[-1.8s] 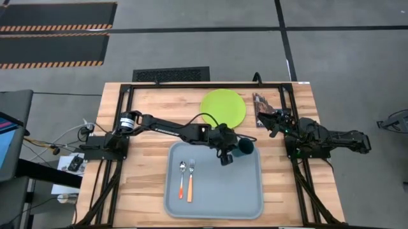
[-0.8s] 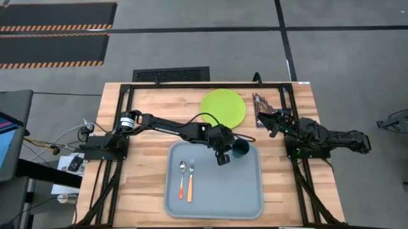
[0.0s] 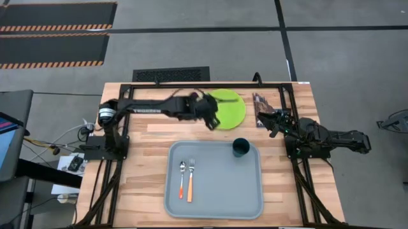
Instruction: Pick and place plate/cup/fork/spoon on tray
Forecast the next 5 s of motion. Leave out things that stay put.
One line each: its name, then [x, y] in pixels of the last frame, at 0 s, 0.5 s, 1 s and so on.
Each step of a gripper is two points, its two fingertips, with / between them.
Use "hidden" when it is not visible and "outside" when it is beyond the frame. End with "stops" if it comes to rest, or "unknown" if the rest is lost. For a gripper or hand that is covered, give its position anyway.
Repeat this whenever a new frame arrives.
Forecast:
robot's left gripper: [209, 108]/[214, 113] [202, 93]/[208, 97] [202, 95]/[208, 98] [199, 91]/[206, 93] [198, 93]/[204, 94] [199, 98]/[206, 99] [200, 103]/[206, 104] [201, 106]/[206, 106] [201, 105]/[202, 105] [201, 105]/[201, 105] [201, 98]/[201, 98]

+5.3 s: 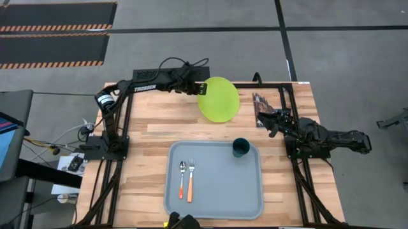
lime green plate: [218, 100] [219, 95] [220, 94] [218, 97] [209, 117] [202, 152] [200, 168] [202, 183] [218, 187] [230, 191] [233, 193]
robot's left gripper: [201, 92]/[201, 92] [201, 87]/[201, 87] [201, 80]/[201, 80] [197, 83]/[197, 83] [187, 99]/[187, 99] [183, 132]/[183, 132] [180, 146]/[180, 146] [185, 163]/[185, 163] [200, 164]/[200, 164] [213, 166]/[213, 166] [219, 174]/[219, 174]

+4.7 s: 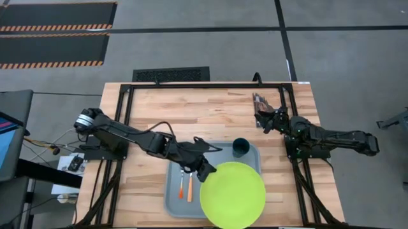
lime green plate: [233, 195] [233, 191] [221, 170] [223, 167] [227, 177] [231, 184] stops
robot's left gripper: [216, 170]/[216, 170] [216, 170]/[216, 170] [198, 156]/[198, 156] [199, 156]/[199, 156] [204, 168]/[204, 168] [207, 173]/[207, 173] [207, 174]/[207, 174] [207, 172]/[207, 172] [210, 178]/[210, 178] stops

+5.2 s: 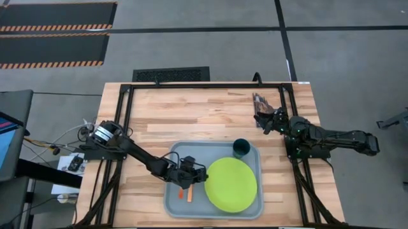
robot's left gripper: [208, 176]/[208, 176] [211, 179]/[211, 179] [211, 179]/[211, 179] [210, 180]/[211, 180] [208, 180]/[213, 179] [208, 180]/[213, 180] [203, 178]/[210, 179] [199, 158]/[204, 160] [178, 120]/[182, 125] [151, 105]/[155, 113] [153, 114]/[156, 121]
robot's right gripper: [254, 116]/[257, 114] [254, 116]/[257, 114] [254, 116]/[257, 114] [254, 116]/[257, 114] [254, 116]/[257, 114] [254, 116]/[257, 114] [254, 116]/[257, 114] [254, 116]/[257, 114] [254, 116]/[257, 114] [255, 115]/[258, 112] [255, 127]/[254, 119]

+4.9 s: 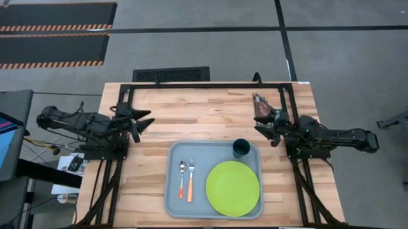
robot's left gripper: [151, 111]/[155, 118] [150, 118]/[152, 124] [154, 123]/[156, 129] [157, 126]/[158, 134] [158, 125]/[159, 133] stops
robot's right gripper: [255, 126]/[254, 118] [255, 129]/[254, 120] [254, 138]/[252, 128] [254, 139]/[252, 129] [254, 139]/[252, 129] [253, 139]/[252, 129] [253, 140]/[251, 129] [266, 137]/[262, 125] [257, 136]/[255, 126] stops

